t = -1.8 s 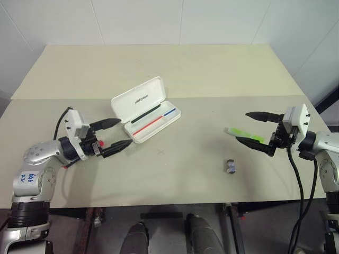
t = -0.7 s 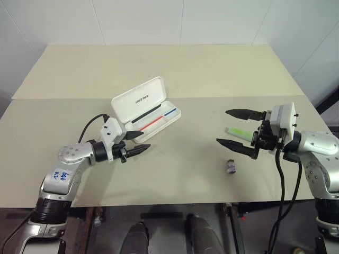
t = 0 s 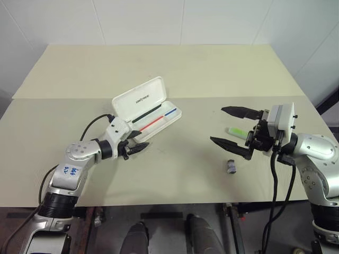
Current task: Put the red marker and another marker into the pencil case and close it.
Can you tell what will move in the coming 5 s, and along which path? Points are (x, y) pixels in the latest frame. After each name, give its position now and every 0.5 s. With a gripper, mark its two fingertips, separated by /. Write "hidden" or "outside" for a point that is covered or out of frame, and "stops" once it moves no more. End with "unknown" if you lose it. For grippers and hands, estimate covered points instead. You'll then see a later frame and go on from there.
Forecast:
white pencil case: (146, 110) (149, 108) (154, 111) (162, 124) (165, 134) (164, 134) (162, 134) stops
left gripper: (142, 132)/(149, 143) (146, 134)/(150, 140) (150, 138)/(152, 140) (151, 149)/(154, 151) (154, 160)/(157, 163) (162, 150)/(163, 161) (149, 132)/(156, 154) (104, 130)/(121, 152) (71, 140)/(91, 156) (78, 148)/(94, 163) (88, 151)/(97, 161)
right gripper: (221, 109)/(210, 138) (220, 107)/(208, 137) (221, 109)/(210, 139) (224, 113)/(215, 142) (225, 112)/(216, 141) (225, 112)/(215, 140) (220, 111)/(211, 138) (211, 112)/(203, 138) (204, 115)/(199, 143) (199, 124)/(198, 157) (198, 124)/(197, 157)

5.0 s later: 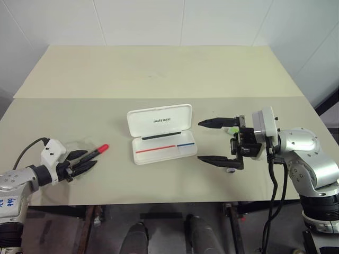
black marker with red cap: (88, 159) (93, 154) (106, 151) (135, 148) (153, 144) (160, 142) (163, 144) (161, 144) (157, 143) (156, 143) (154, 143)
green highlighter: (245, 135) (244, 135) (244, 135) (245, 135) (246, 136) (247, 137) (247, 137) (246, 136) (243, 135) (241, 134) (233, 130)
left gripper: (88, 151)/(97, 161) (97, 148)/(103, 155) (111, 146)/(114, 152) (139, 144)/(141, 151) (155, 140)/(158, 147) (163, 134)/(166, 146) (167, 131)/(170, 154) (158, 121)/(164, 149) (144, 100)/(152, 128) (143, 98)/(152, 126) (139, 100)/(148, 128)
right gripper: (198, 124)/(197, 157) (199, 123)/(198, 156) (200, 122)/(198, 154) (203, 123)/(199, 154) (206, 122)/(200, 153) (208, 121)/(200, 152) (217, 121)/(208, 149) (236, 120)/(227, 142) (247, 121)/(239, 139) (248, 131)/(241, 144) (242, 130)/(238, 138)

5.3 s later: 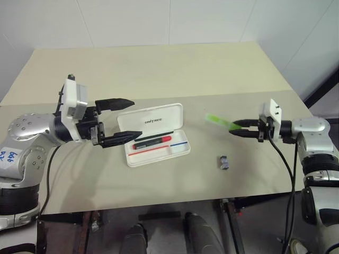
white pencil case: (154, 134) (154, 135) (155, 135) (156, 135) (156, 136) (156, 138) (157, 137) (160, 137) stops
black marker with red cap: (152, 143) (152, 143) (153, 143) (154, 143) (153, 145) (153, 146) (155, 148) (158, 148) stops
green highlighter: (223, 123) (196, 130) (171, 143) (151, 154) (151, 155) (150, 157) (151, 157) (154, 157) stops
small purple-gray eraser: (224, 162) (225, 163) (225, 164) (226, 164) (225, 164) (224, 163) (225, 164) (229, 165) stops
left gripper: (135, 103)/(142, 132) (124, 115)/(131, 143) (116, 125)/(124, 152) (111, 134)/(119, 159) (112, 132)/(120, 158) (112, 130)/(121, 156) (120, 129)/(127, 155) (130, 130)/(136, 155) (139, 130)/(144, 156) (142, 130)/(146, 157) (145, 131)/(148, 157)
right gripper: (232, 123)/(229, 131) (203, 127)/(202, 137) (178, 137)/(179, 147) (158, 147)/(159, 157) (156, 142)/(159, 157) (154, 138)/(159, 158) (167, 133)/(171, 155) (207, 137)/(206, 160) (237, 145)/(229, 164) (237, 153)/(224, 165) (238, 161)/(219, 166)

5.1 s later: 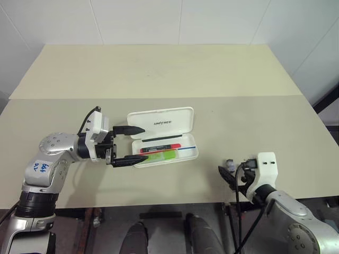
small purple-gray eraser: (230, 166) (232, 165) (229, 154) (212, 140) (194, 142) (186, 148) (183, 153) stops
left gripper: (145, 131)/(149, 157) (145, 130)/(149, 156) (142, 130)/(145, 157) (137, 131)/(140, 159) (135, 131)/(140, 159) (134, 132)/(140, 159) (134, 132)/(140, 159) (134, 130)/(140, 158) (132, 129)/(138, 156) (129, 134)/(132, 146) (115, 112)/(116, 114)
right gripper: (238, 163)/(218, 166) (236, 162)/(223, 163) (231, 151)/(224, 153) (211, 137)/(208, 142) (192, 139)/(191, 146) (184, 144)/(183, 151) (179, 143)/(180, 155) (178, 130)/(181, 152) (201, 121)/(199, 148) (217, 122)/(213, 150) (217, 124)/(213, 152)

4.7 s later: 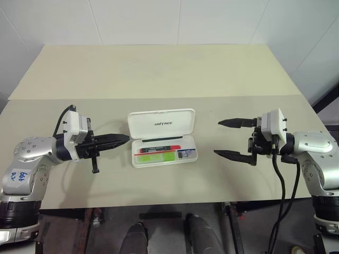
white pencil case: (163, 138) (163, 138) (164, 138) (165, 141) (167, 148) stops
left gripper: (129, 137)/(129, 139) (105, 95)/(108, 97) (127, 105)/(128, 108) (133, 114)/(134, 117) (144, 132)/(145, 134) (144, 144)/(144, 146) (147, 152)/(147, 154) (149, 153)/(149, 156) (151, 153)/(151, 155) (157, 152)/(157, 154) (157, 139)/(157, 141)
right gripper: (218, 123)/(213, 151) (217, 125)/(213, 153) (213, 121)/(209, 151) (211, 123)/(206, 154) (210, 121)/(206, 152) (204, 120)/(199, 150) (201, 118)/(196, 148) (200, 115)/(194, 146) (196, 117)/(190, 146) stops

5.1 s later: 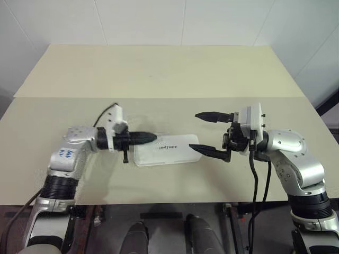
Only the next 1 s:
left gripper: (157, 136)/(157, 138) (134, 122)/(137, 131) (128, 111)/(136, 136)
right gripper: (195, 115)/(189, 145) (212, 116)/(204, 144) (233, 112)/(223, 140)

